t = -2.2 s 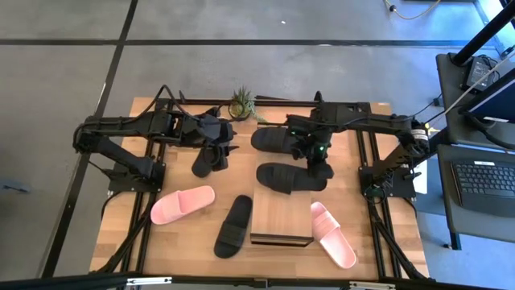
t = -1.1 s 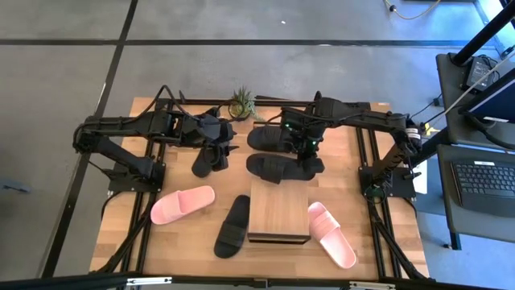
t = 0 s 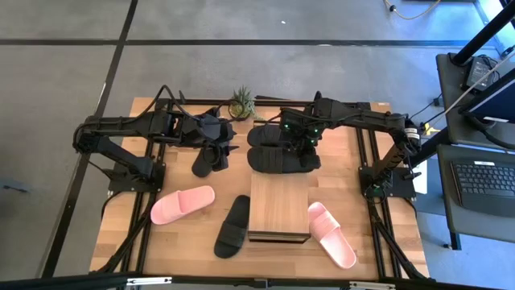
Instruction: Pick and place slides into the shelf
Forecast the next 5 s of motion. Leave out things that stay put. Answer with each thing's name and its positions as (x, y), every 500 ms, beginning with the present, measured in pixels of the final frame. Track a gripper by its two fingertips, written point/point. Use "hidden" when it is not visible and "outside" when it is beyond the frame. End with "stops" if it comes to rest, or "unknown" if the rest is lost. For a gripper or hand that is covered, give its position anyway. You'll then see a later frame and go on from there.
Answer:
robot's left gripper: (236, 135)/(238, 147) (236, 135)/(238, 147) (236, 135)/(238, 147) (236, 135)/(238, 147) (236, 135)/(238, 147) (236, 135)/(238, 147) (222, 134)/(226, 143) stops
robot's right gripper: (300, 157)/(299, 151) (298, 157)/(297, 151) (298, 153)/(298, 147) (298, 151)/(297, 145) (293, 133)/(294, 127) (302, 130)/(304, 123) (305, 138)/(307, 132) (316, 153)/(318, 148) (316, 162)/(317, 156) (312, 161)/(313, 156) (311, 162)/(312, 156)

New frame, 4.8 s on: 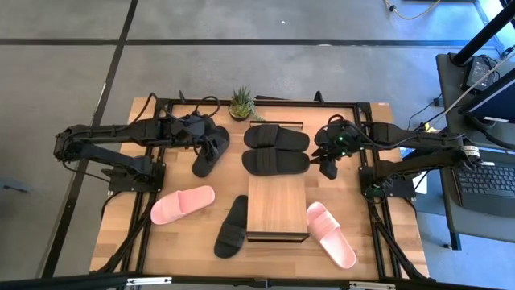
black slide sandal: (211, 151) (211, 151) (211, 151) (211, 151) (211, 151) (212, 150) (213, 150) (209, 150) (209, 136) (227, 109) (248, 92)
robot's left gripper: (221, 131)/(225, 141) (221, 131)/(225, 141) (220, 131)/(225, 140) (212, 137)/(215, 146) (214, 139)/(214, 148) (216, 137)/(216, 146) (216, 141)/(216, 143) (206, 144)/(206, 144) (203, 127)/(203, 127) (219, 97)/(219, 97) (241, 87)/(241, 87)
robot's right gripper: (311, 162)/(312, 157) (313, 161)/(314, 156) (322, 144)/(325, 139) (320, 142)/(322, 137) (320, 142)/(322, 137) (320, 142)/(322, 137) (320, 142)/(322, 137) (320, 142)/(322, 137) (315, 138)/(318, 133) (305, 116)/(307, 112) (284, 115)/(287, 110)

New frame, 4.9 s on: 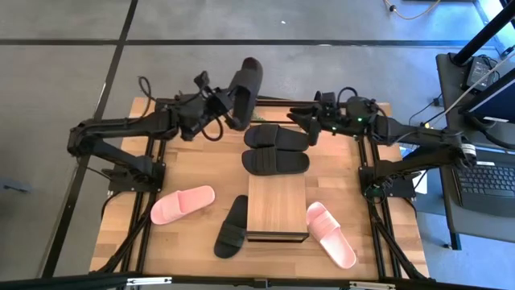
black slide sandal: (245, 93) (256, 90) (254, 85) (255, 86) (256, 86) (257, 87) (258, 88) (257, 88) (257, 87) stops
robot's left gripper: (238, 85)/(238, 85) (247, 83)/(247, 83) (246, 79)/(246, 79) (246, 78)/(246, 78) (248, 80)/(248, 80) (249, 81)/(249, 81) (251, 84)/(251, 84) stops
robot's right gripper: (288, 114)/(290, 110) (274, 120)/(279, 112) (264, 123)/(268, 114) (260, 121)/(262, 114) (260, 118)/(262, 112) (258, 116)/(262, 111) (254, 118)/(259, 113) (254, 118)/(259, 113) (254, 118)/(259, 113) (256, 117)/(257, 115) (255, 118)/(256, 117)

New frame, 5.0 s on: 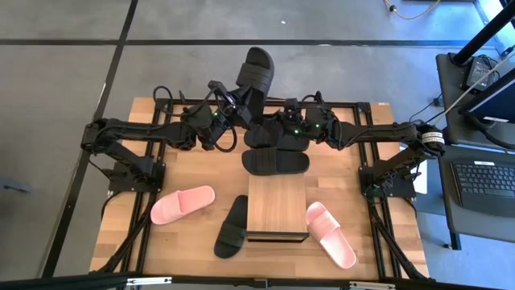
black slide sandal: (253, 85) (262, 77) (271, 119) (279, 175) (283, 196) (287, 191) (285, 188) (279, 190) (273, 190) stops
robot's left gripper: (250, 84)/(252, 86) (238, 90)/(245, 100) (226, 112)/(231, 125) (230, 117)/(233, 130) (231, 117)/(234, 130) (230, 118)/(233, 130) (231, 120)/(234, 133) (231, 121)/(234, 133) stops
robot's right gripper: (255, 118)/(256, 117) (261, 107)/(262, 106) (287, 138)/(286, 137) (317, 190)/(316, 189) (311, 200)/(310, 199) (320, 194)/(319, 192) (322, 189)/(320, 188) (307, 184)/(306, 182) (302, 186)/(300, 185) stops

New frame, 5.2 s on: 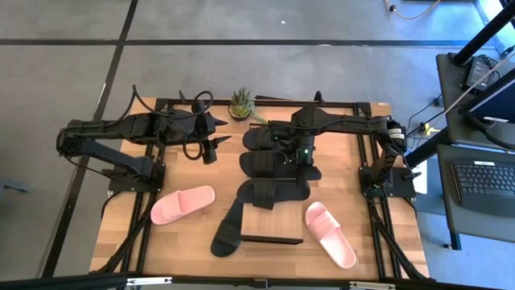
robot's right gripper: (301, 188)/(300, 187) (302, 189)/(299, 184) (302, 184)/(299, 177) (303, 178)/(301, 171) (282, 169)/(279, 160) (262, 162)/(260, 151) (264, 170)/(263, 160) (264, 171)/(263, 161) (264, 174)/(263, 163) (264, 176)/(263, 166) (264, 180)/(264, 169)

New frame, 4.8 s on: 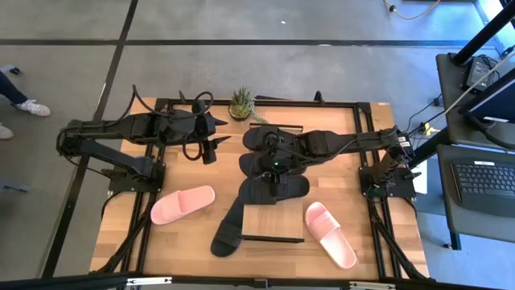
robot's left gripper: (228, 124)/(231, 136) (228, 124)/(231, 136) (228, 124)/(231, 136) (226, 126)/(229, 138) (226, 126)/(229, 138) (226, 126)/(229, 138) (226, 126)/(229, 138) (226, 126)/(229, 138) (228, 166)/(224, 177) (242, 204)/(239, 216) (249, 222)/(246, 233)
robot's right gripper: (264, 178)/(264, 168) (265, 181)/(265, 170) (267, 178)/(268, 167) (278, 165)/(280, 155) (282, 170)/(284, 160) (284, 174)/(286, 164) (289, 176)/(292, 167) (291, 174)/(295, 165) (295, 164)/(298, 153) (300, 172)/(300, 161) (304, 172)/(303, 161)

